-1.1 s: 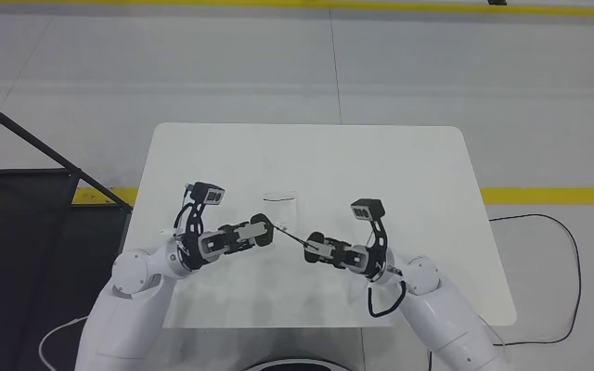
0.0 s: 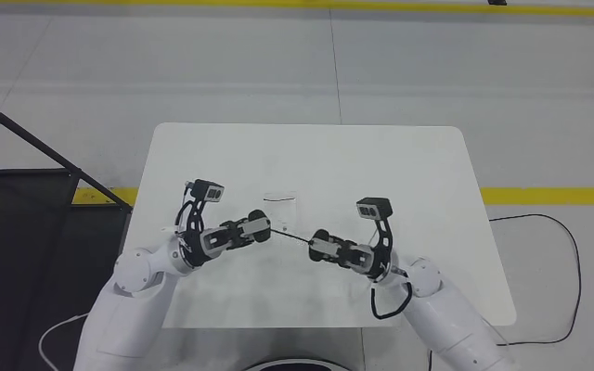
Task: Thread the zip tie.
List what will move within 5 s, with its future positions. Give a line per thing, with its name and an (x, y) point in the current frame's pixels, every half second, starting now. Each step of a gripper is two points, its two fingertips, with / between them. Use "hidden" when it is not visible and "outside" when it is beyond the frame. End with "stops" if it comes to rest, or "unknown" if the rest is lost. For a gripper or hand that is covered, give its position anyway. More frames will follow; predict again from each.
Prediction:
black zip tie: (299, 238) (303, 228) (308, 216) (298, 226) (280, 214) (278, 212) (287, 211) (286, 211) stops
robot's left gripper: (271, 220)/(271, 220) (260, 217)/(260, 217) (257, 218)/(257, 218) (225, 196)/(209, 198) stops
robot's right gripper: (310, 241)/(310, 241) (342, 228)/(342, 228) (340, 232)/(340, 232) (321, 234)/(321, 234) (300, 232)/(301, 231) (293, 231)/(293, 231) (294, 228)/(294, 227) (285, 236)/(293, 225) (282, 241)/(292, 228) (279, 243)/(290, 228) (276, 246)/(291, 224)

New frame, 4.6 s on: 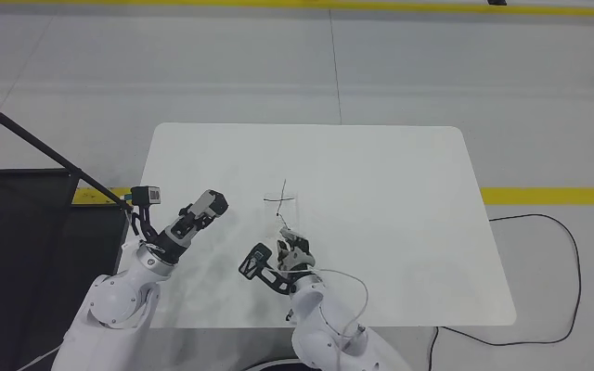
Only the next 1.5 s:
robot's right gripper: (278, 243)/(290, 227) (275, 245)/(290, 223) (273, 250)/(317, 213) (303, 241)/(370, 205)

